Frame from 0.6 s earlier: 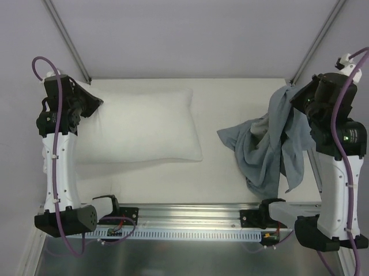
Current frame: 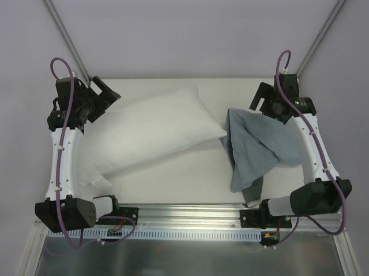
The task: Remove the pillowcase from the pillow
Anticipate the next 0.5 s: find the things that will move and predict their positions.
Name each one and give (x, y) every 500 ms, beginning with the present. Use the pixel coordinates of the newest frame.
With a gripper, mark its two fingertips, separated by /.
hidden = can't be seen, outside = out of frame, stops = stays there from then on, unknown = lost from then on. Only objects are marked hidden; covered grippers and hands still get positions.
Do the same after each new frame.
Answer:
robot's left gripper: (105, 110)/(120, 96) (113, 123)/(131, 115)
robot's right gripper: (253, 107)/(273, 115) (261, 134)/(282, 143)

